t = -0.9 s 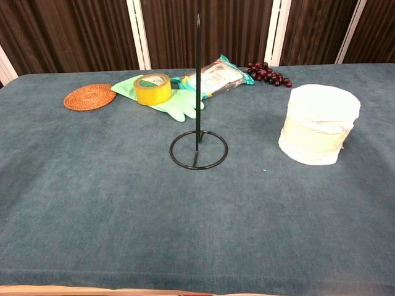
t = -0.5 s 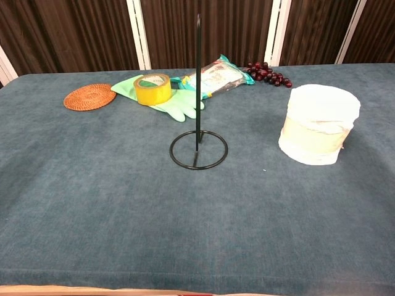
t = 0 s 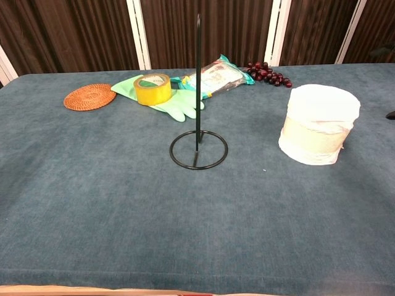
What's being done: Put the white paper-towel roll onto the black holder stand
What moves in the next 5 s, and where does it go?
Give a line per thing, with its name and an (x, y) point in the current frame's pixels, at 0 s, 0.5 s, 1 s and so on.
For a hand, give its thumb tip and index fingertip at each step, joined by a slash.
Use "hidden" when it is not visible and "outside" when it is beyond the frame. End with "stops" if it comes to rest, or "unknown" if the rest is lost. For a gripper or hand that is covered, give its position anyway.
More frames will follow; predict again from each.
white paper-towel roll: (318, 124) (318, 124) (321, 116) (331, 68) (301, 12) hidden (188, 0) (197, 0) (202, 2) (194, 79) (189, 126)
five-fingered robot hand: (386, 117)/(370, 54) (347, 124)/(331, 73) (339, 117)/(326, 82) (348, 59)/(336, 29) outside outside outside outside outside outside (291, 21)/(287, 0)

